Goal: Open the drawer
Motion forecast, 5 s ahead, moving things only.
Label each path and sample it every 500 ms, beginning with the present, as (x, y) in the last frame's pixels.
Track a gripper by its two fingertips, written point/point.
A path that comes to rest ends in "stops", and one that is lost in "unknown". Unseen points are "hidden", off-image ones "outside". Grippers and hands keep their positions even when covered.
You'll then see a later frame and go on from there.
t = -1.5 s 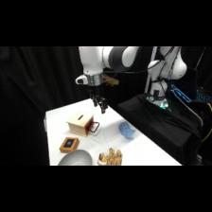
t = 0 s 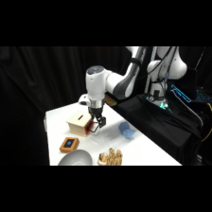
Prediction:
wooden drawer with red front and black handle: (84, 124) (84, 124) (84, 124) (84, 124) (84, 124) (87, 125) (92, 127) (98, 129) stops
black robot gripper: (93, 121)/(100, 128) (93, 124)/(101, 131) (94, 127)/(102, 134) (94, 130)/(103, 137) (95, 131)/(105, 138) (98, 133)/(110, 141) (104, 136)/(119, 144) (110, 138)/(124, 146) (111, 134)/(124, 141) (111, 125)/(123, 132) (110, 119)/(122, 126)

